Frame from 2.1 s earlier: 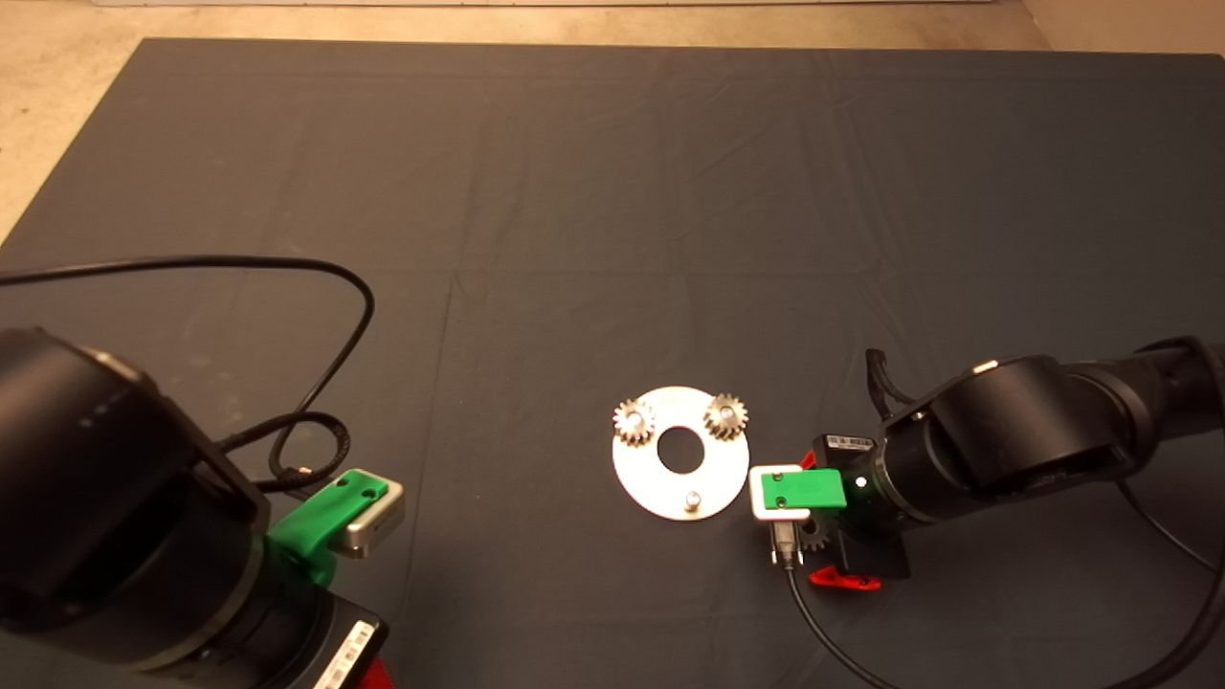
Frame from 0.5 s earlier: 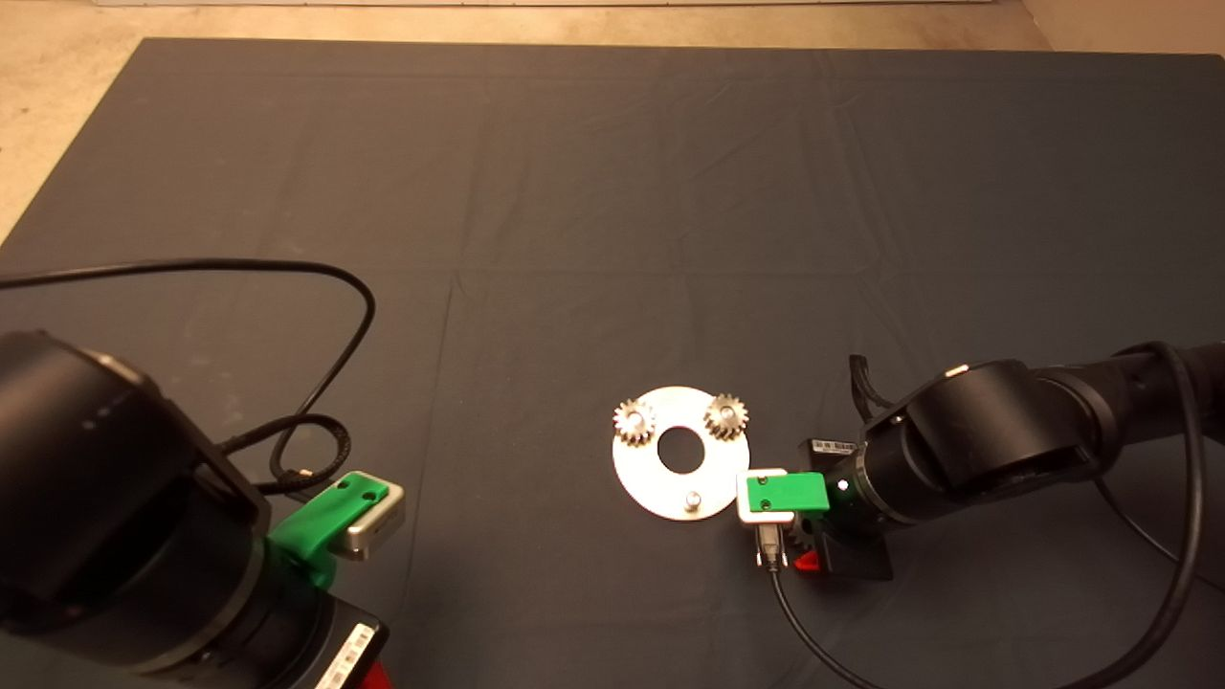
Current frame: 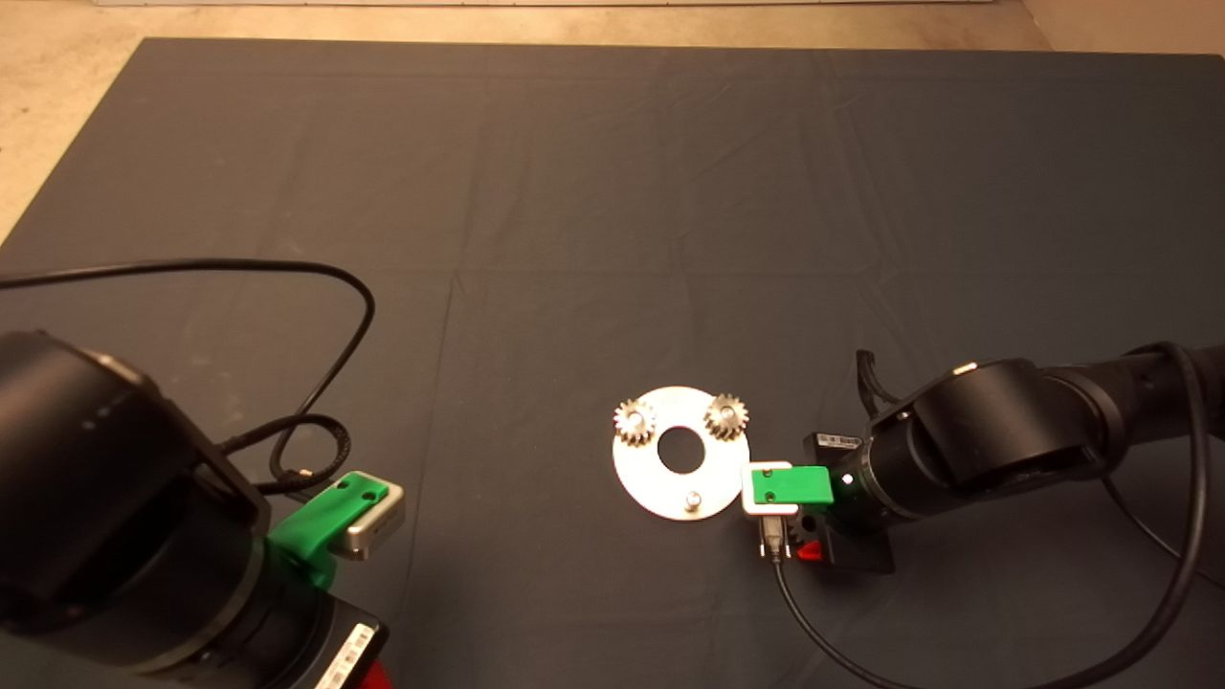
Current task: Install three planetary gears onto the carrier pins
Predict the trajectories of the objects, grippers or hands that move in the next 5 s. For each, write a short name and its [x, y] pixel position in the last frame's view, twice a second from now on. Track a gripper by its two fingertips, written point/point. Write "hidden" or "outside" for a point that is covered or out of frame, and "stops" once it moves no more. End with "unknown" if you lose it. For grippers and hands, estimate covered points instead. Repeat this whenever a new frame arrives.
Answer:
small silver planetary gear: [806, 526] [808, 525] [812, 522] [815, 528] [810, 530] [795, 527] [763, 529] [740, 508] [720, 488] [717, 474] [704, 474]
robot's right gripper: [801, 543]/[795, 494] [806, 542]/[801, 494] [811, 538]/[806, 498] [812, 541]/[807, 502] [810, 547]/[804, 507] [789, 545]/[784, 505] [751, 546]/[746, 505] [722, 529]/[720, 489] [717, 500]/[717, 462] [716, 486]/[717, 449] [706, 487]/[707, 450]

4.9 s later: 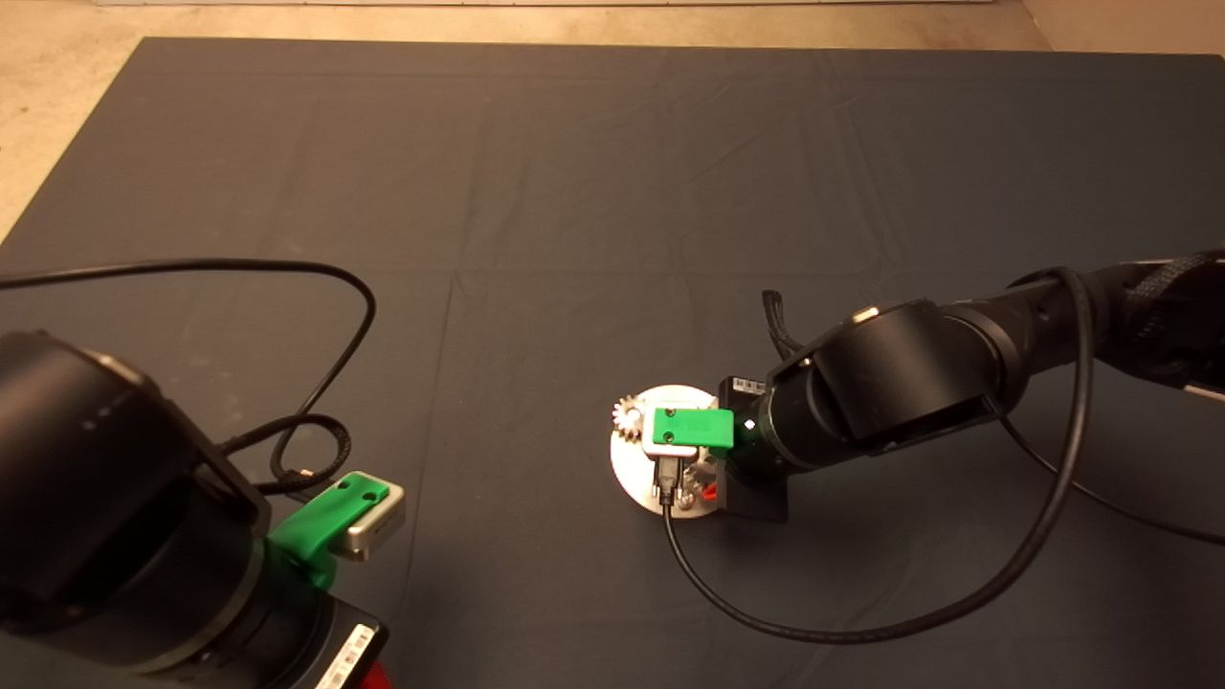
small silver planetary gear: [704, 473] [701, 480] [700, 483] [699, 484] [691, 487] [686, 490] [683, 492] stops
robot's right gripper: [706, 487]/[707, 449] [705, 497]/[706, 459] [705, 502]/[707, 464] [704, 502]/[706, 465] [698, 502]/[700, 464] [690, 507]/[691, 468] [688, 508]/[689, 469] [688, 508]/[690, 469] [688, 508]/[690, 470] [688, 509]/[690, 471] [690, 517]/[691, 479]

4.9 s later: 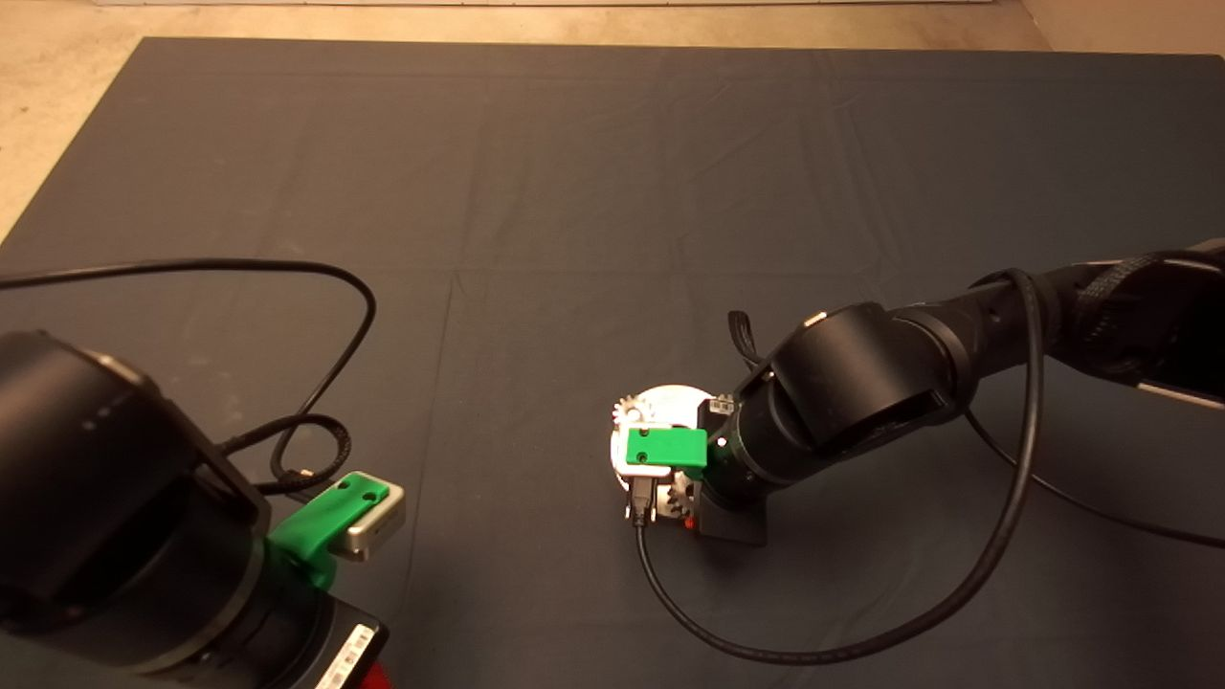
robot's left gripper: [290, 666]/outside [290, 666]/outside [290, 666]/outside [290, 666]/outside [290, 666]/outside [290, 666]/outside [290, 666]/outside [290, 666]/outside [290, 666]/outside [284, 665]/outside [244, 657]/[350, 684]
robot's right gripper: [690, 517]/[691, 479] [690, 518]/[691, 479] [690, 518]/[691, 479] [689, 517]/[691, 479] [689, 518]/[691, 479] [691, 525]/[692, 487] [690, 525]/[692, 487] [689, 531]/[691, 484] [688, 539]/[690, 478] [696, 435]/[716, 367] [947, 390]/[1006, 350]

